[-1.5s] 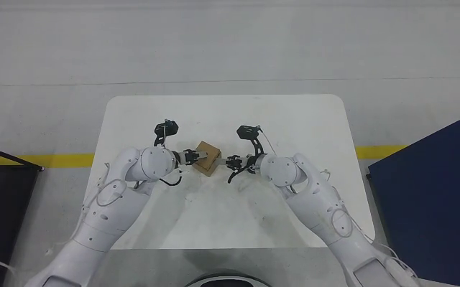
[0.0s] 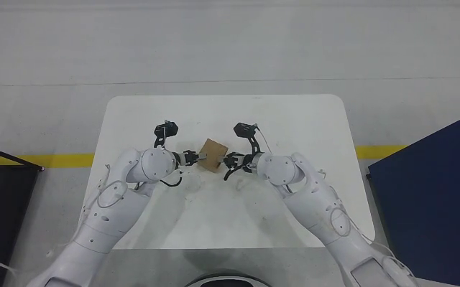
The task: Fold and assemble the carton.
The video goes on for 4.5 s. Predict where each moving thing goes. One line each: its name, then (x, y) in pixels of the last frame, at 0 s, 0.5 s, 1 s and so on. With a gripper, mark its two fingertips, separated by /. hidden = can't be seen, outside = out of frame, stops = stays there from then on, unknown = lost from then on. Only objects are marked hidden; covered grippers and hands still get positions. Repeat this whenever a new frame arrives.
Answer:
left gripper: (206, 155)/(206, 157) (203, 147)/(203, 149) (176, 136)/(177, 138) (170, 134)/(171, 136) stops
right gripper: (218, 158)/(218, 159) (216, 152)/(216, 154) (226, 149)/(226, 151) (214, 152)/(214, 154) (208, 152)/(208, 154) (209, 154)/(209, 156) (213, 156)/(213, 158) (216, 157)/(216, 160) (227, 144)/(226, 146) (235, 133)/(234, 136)

